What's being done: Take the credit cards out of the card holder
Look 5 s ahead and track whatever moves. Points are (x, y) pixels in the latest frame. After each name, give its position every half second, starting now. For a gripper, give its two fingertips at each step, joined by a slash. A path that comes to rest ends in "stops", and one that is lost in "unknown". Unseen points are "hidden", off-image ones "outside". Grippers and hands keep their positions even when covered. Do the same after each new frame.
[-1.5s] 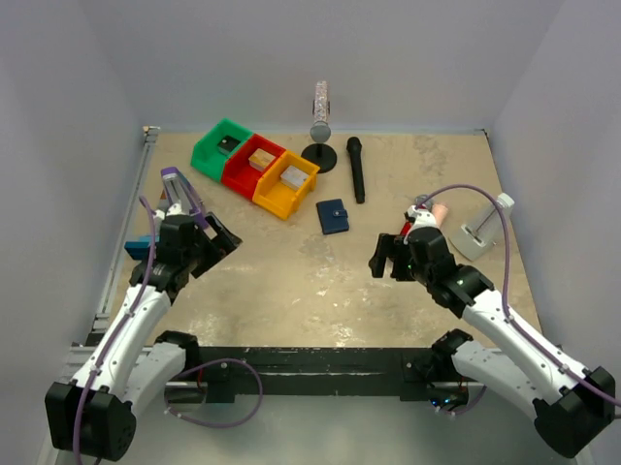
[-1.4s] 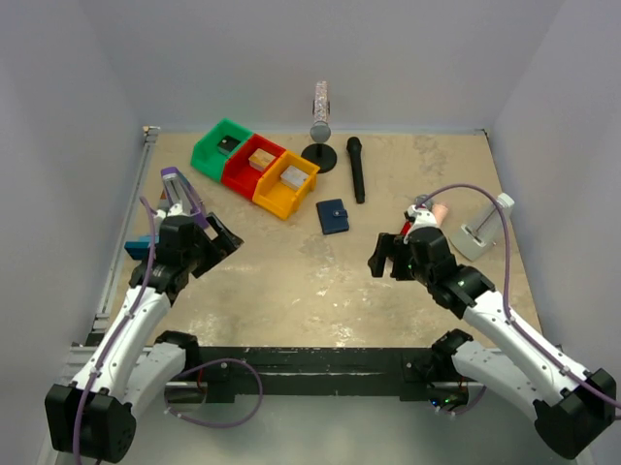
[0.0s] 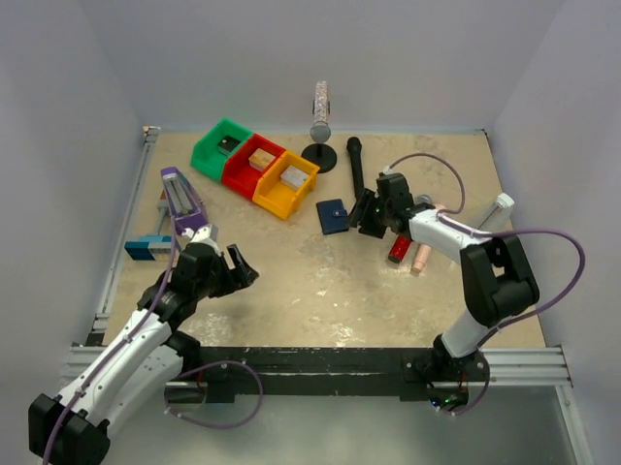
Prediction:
robot's left gripper: (233, 281)/(256, 274) (234, 283)/(255, 276) (234, 283)/(256, 276) (235, 283)/(256, 276) (239, 281)/(259, 274) (242, 281)/(261, 275) (244, 281)/(263, 275) (246, 279)/(264, 273) (285, 242)/(303, 239) (310, 228)/(322, 223) (317, 222)/(327, 217)
robot's right gripper: (345, 223)/(359, 230) (340, 220)/(352, 227) (341, 219)/(350, 225) (342, 218)/(350, 222) (343, 201)/(356, 206) (339, 196)/(355, 204) (337, 208)/(354, 214) (341, 213)/(359, 219) (353, 198)/(373, 203) (346, 208)/(360, 214) (342, 206)/(354, 212)

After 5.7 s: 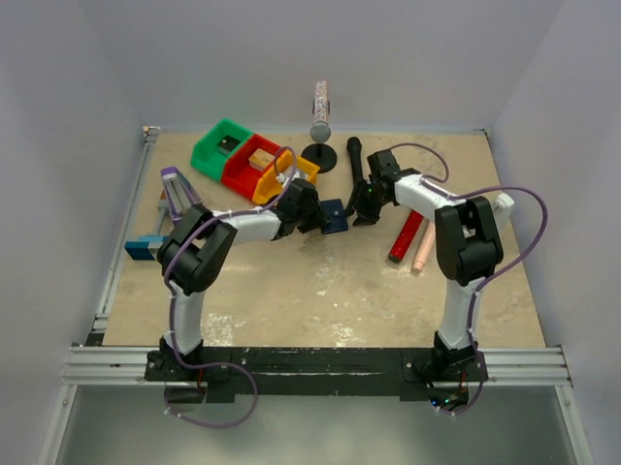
dark blue card holder: (333, 216) (335, 217) (336, 221) (324, 248) (310, 275) stops
robot's left gripper: (319, 224)/(329, 219) (325, 223)/(327, 222) (325, 225)/(325, 225) (313, 251)/(313, 251) (293, 281)/(299, 279) (280, 279)/(306, 271) (293, 277)/(309, 273) (297, 278)/(304, 277) stops
robot's right gripper: (343, 218)/(354, 224) (341, 217)/(351, 222) (345, 229)/(355, 234) (346, 247)/(357, 250) (348, 275)/(361, 276) (347, 268)/(378, 264) (331, 273)/(355, 273) (323, 267)/(342, 272) (321, 262)/(336, 266) (320, 263)/(331, 266) (322, 264)/(327, 265)

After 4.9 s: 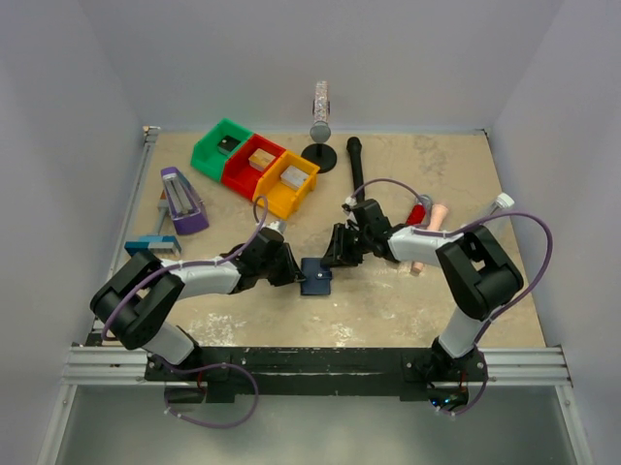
dark blue card holder: (315, 276) (315, 276) (313, 278) (317, 282) (324, 282) (325, 285) (324, 288) (320, 286) (321, 284) (317, 285) (315, 288)
robot's left gripper: (301, 279)/(304, 278) (301, 279)/(304, 278) (299, 281)/(301, 280) (283, 279)/(298, 276) (281, 270)/(295, 271) (296, 258)/(302, 271) (305, 262)/(307, 275) (309, 265)/(310, 277) (312, 273)/(312, 279) stops
robot's right gripper: (321, 263)/(328, 265) (324, 263)/(325, 263) (323, 265)/(323, 265) (324, 264)/(324, 264) (333, 267)/(333, 267) (333, 270)/(333, 270) (331, 273)/(331, 273) (327, 269)/(327, 269) stops

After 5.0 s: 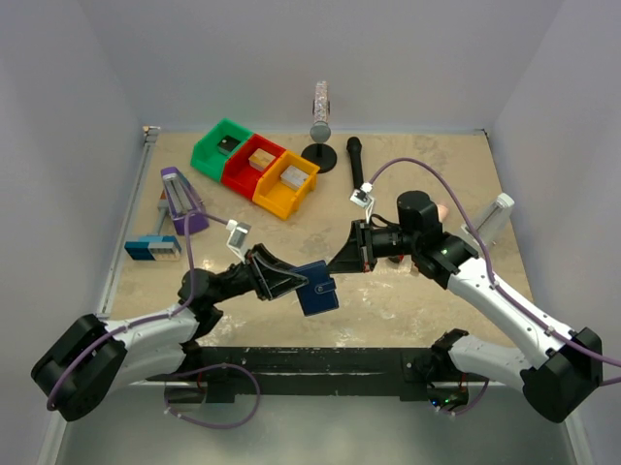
dark blue card holder: (314, 288) (314, 282) (314, 275) (313, 268) stops
robot's left gripper: (308, 274)/(308, 279) (306, 274)/(306, 276) (310, 265)/(310, 266) (306, 254)/(309, 254) (304, 251)/(307, 250) (303, 254)/(307, 253) (303, 254)/(307, 253) (301, 253)/(305, 252) (299, 254)/(303, 253) stops
robot's right gripper: (326, 269)/(326, 269) (326, 268)/(326, 268) (331, 264)/(342, 256) (341, 260)/(359, 246) (327, 267)/(345, 251) (316, 262)/(331, 249) (313, 263)/(327, 252) (311, 262)/(324, 252) (312, 261)/(319, 256) (311, 261)/(314, 259) (312, 261)/(312, 261)

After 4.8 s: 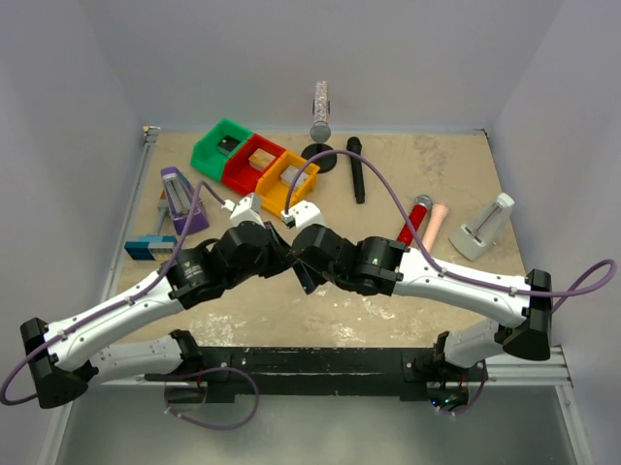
dark blue card holder: (310, 268) (310, 267) (309, 266) (310, 271) (316, 272) (323, 273) (323, 282) (322, 290) (321, 291) (325, 284) (335, 273)
robot's left gripper: (296, 256)/(300, 254) (297, 254)/(300, 253) (296, 253)/(299, 252) (301, 261)/(304, 262) (311, 257)/(312, 259) (318, 260)/(318, 263) (319, 265)/(318, 268) (319, 272)/(317, 274) (317, 272)/(315, 274) (318, 267)/(315, 270) (294, 229)/(296, 249)
robot's right gripper: (312, 261)/(312, 261) (315, 257)/(315, 257) (336, 259)/(336, 258) (334, 274)/(354, 257) (324, 282)/(344, 261) (344, 270)/(361, 255) (339, 278)/(353, 260) (332, 285)/(343, 267) (322, 288)/(330, 273) (323, 285)/(324, 281) (344, 267)/(345, 266)

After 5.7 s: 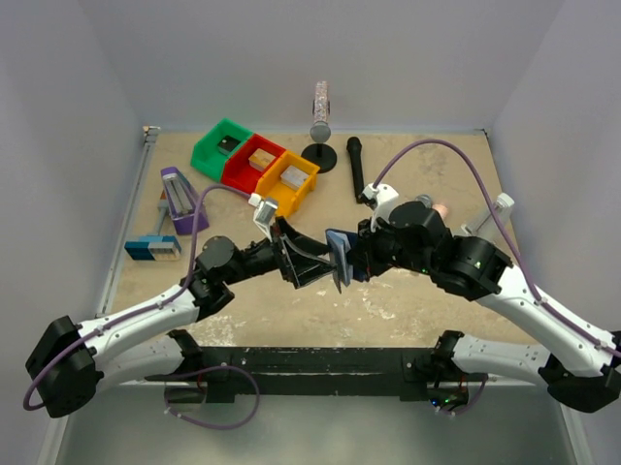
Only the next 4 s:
dark blue card holder: (347, 258) (343, 258) (335, 263) (334, 265) (335, 264) (335, 263) (335, 264) (333, 268) (334, 262)
robot's left gripper: (330, 248)/(337, 265) (326, 249)/(336, 264) (323, 255)/(331, 268) (314, 261)/(321, 271) (310, 260)/(314, 266) (308, 260)/(311, 265) (308, 262)/(309, 264) (308, 264)/(308, 264) (313, 258)/(313, 258)
robot's right gripper: (347, 255)/(348, 255) (357, 257)/(358, 257) (347, 264)/(347, 264) (348, 266)/(349, 266) (348, 265)/(348, 265) (348, 264)/(348, 264) (347, 265)/(347, 265) (341, 266)/(349, 264) (332, 268)/(350, 262)

